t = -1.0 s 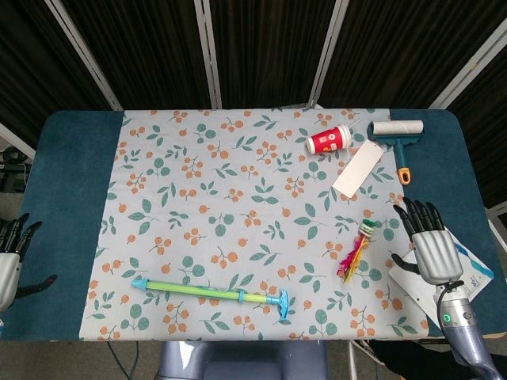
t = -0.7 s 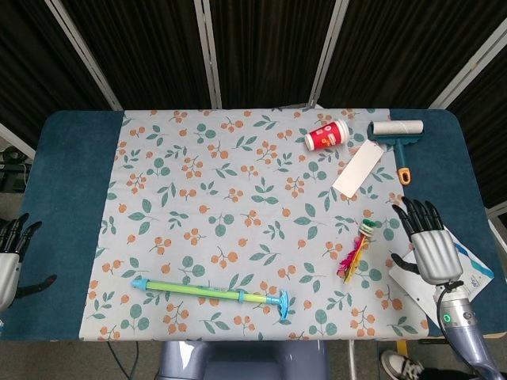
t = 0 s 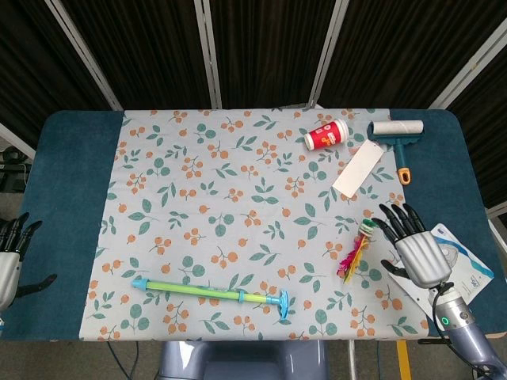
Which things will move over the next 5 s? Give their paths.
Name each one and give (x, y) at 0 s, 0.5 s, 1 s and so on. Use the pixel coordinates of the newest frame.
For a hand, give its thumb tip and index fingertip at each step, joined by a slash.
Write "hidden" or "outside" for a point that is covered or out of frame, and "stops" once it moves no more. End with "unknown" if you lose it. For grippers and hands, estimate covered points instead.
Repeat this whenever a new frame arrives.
colorful feather shuttlecock: (356, 251) (356, 251) (356, 251) (356, 251) (356, 251) (356, 251) (356, 251) (356, 250) (358, 239) (360, 225) (362, 222)
right robot hand: (382, 261)/(372, 218) (365, 277)/(353, 251) (354, 286)/(340, 263) (353, 280)/(340, 261) (351, 276)/(341, 262) (350, 274)/(341, 263) (350, 273)/(342, 262) (349, 272)/(342, 261) (353, 250)/(349, 239) (367, 222)/(369, 213) (372, 217)/(375, 208)

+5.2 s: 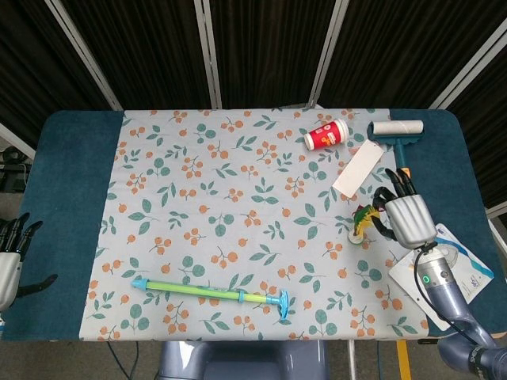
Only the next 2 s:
colorful feather shuttlecock: (362, 222) (372, 221) (387, 222) (400, 231) (399, 228)
right robot hand: (372, 217)/(375, 208) (383, 218)/(387, 209) (400, 222)/(401, 207) (414, 226)/(417, 194) (424, 234)/(425, 195)

